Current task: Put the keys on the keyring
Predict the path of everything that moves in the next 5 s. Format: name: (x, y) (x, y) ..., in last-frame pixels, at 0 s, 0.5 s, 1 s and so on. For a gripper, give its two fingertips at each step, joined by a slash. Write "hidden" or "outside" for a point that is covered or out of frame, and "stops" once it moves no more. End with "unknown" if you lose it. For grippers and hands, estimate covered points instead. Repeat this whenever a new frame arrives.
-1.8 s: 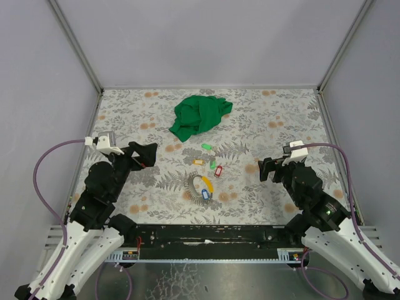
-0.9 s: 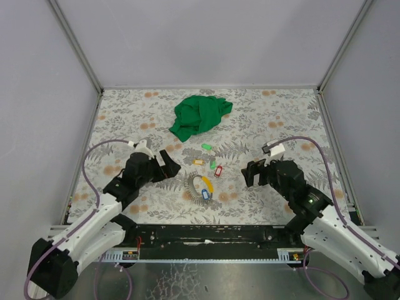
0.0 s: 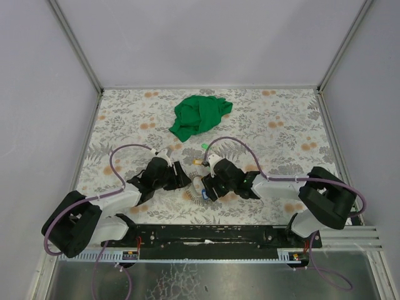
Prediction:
robot's left gripper: (182, 183)/(191, 181) (184, 188)/(189, 186) (183, 187)/(188, 185) (184, 187)/(188, 186) (184, 187)/(187, 186) (184, 187)/(187, 186) (177, 180)/(184, 178) (180, 169)/(188, 169) (185, 169)/(192, 172) (192, 174)/(196, 178) (197, 177)/(199, 181)
robot's right gripper: (207, 194)/(217, 186) (201, 183)/(203, 181) (207, 186)/(211, 181) (209, 199)/(211, 197) (209, 200)/(210, 198) (208, 201)/(210, 199) (210, 191)/(210, 191) (206, 178)/(206, 178) (204, 171)/(204, 171) (201, 174)/(201, 174) (201, 179)/(201, 179)

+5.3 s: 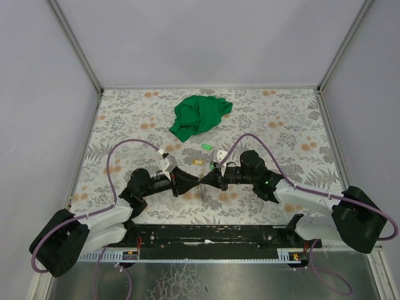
large metal keyring with blue tag: (202, 189) (201, 190) (202, 190) (203, 188) (202, 189) (201, 189) (202, 188) (199, 182) (195, 176) stops
robot's left gripper: (199, 179)/(200, 181) (200, 182)/(200, 182) (199, 179)/(199, 179) (201, 180)/(201, 180) (200, 180)/(200, 180) (201, 180)/(201, 181) (202, 182)/(202, 182) (198, 174)/(198, 174) (193, 168)/(193, 168) stops
robot's right gripper: (200, 181)/(200, 181) (201, 183)/(201, 182) (207, 184)/(209, 175) (206, 184)/(208, 177) (202, 182)/(203, 178) (202, 180)/(202, 180) (202, 181)/(202, 181) (205, 179)/(209, 171) (215, 174)/(221, 169) (219, 176)/(222, 174) (219, 176)/(219, 176)

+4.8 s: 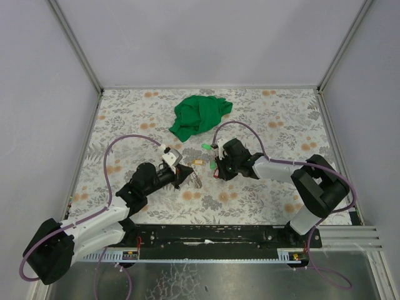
robot's right gripper: (219, 176)/(220, 176) (218, 170)/(218, 170) (226, 171)/(226, 171) (226, 177)/(226, 177) (224, 179)/(225, 179) (222, 174)/(226, 172) (218, 173)/(223, 170) (216, 178)/(221, 175) (219, 181)/(222, 178) stops

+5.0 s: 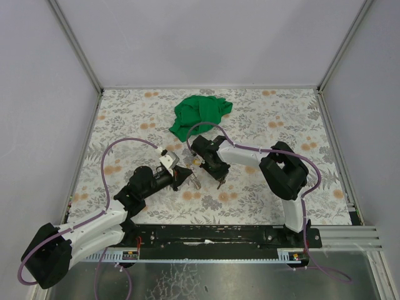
large metal keyring with blue tag: (195, 178) (194, 178) (195, 179) (201, 185) (205, 185) (208, 188) stops
key with red tag: (219, 178) (219, 179) (218, 178) (215, 180) (213, 181) (213, 184) (212, 185) stops
robot's left gripper: (192, 171)/(192, 171) (192, 171)/(192, 171) (193, 172)/(193, 172) (200, 179)/(200, 179) (205, 180)/(205, 180) (207, 183)/(207, 183) stops
robot's right gripper: (221, 181)/(222, 180) (223, 179)/(223, 179) (220, 176)/(220, 176) (216, 178)/(216, 178) (214, 179)/(214, 179) (215, 181)/(215, 181) (215, 182)/(215, 182) (214, 183)/(214, 183) stops

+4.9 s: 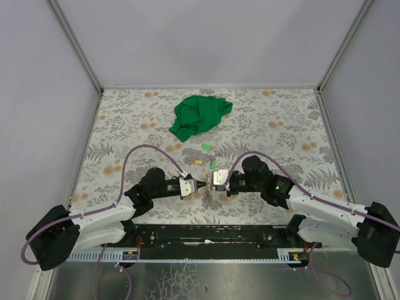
robot's left gripper: (207, 184)/(207, 184) (207, 184)/(207, 184) (207, 185)/(207, 185) (207, 185)/(207, 185) (208, 186)/(208, 186) (208, 187)/(208, 187) (210, 183)/(210, 183) (209, 183)/(209, 183) (208, 181)/(208, 181) (207, 179)/(207, 179) (205, 176)/(205, 177)

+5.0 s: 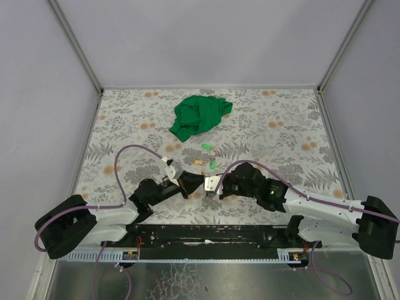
robot's left gripper: (205, 176)/(205, 177) (202, 174)/(205, 178) (209, 177)/(211, 183) (209, 178)/(211, 182) (210, 181)/(210, 182) (210, 180)/(210, 180) (205, 177)/(205, 177) (204, 175)/(204, 175) (201, 172)/(203, 174) (203, 174)/(207, 181) (208, 177)/(210, 182)

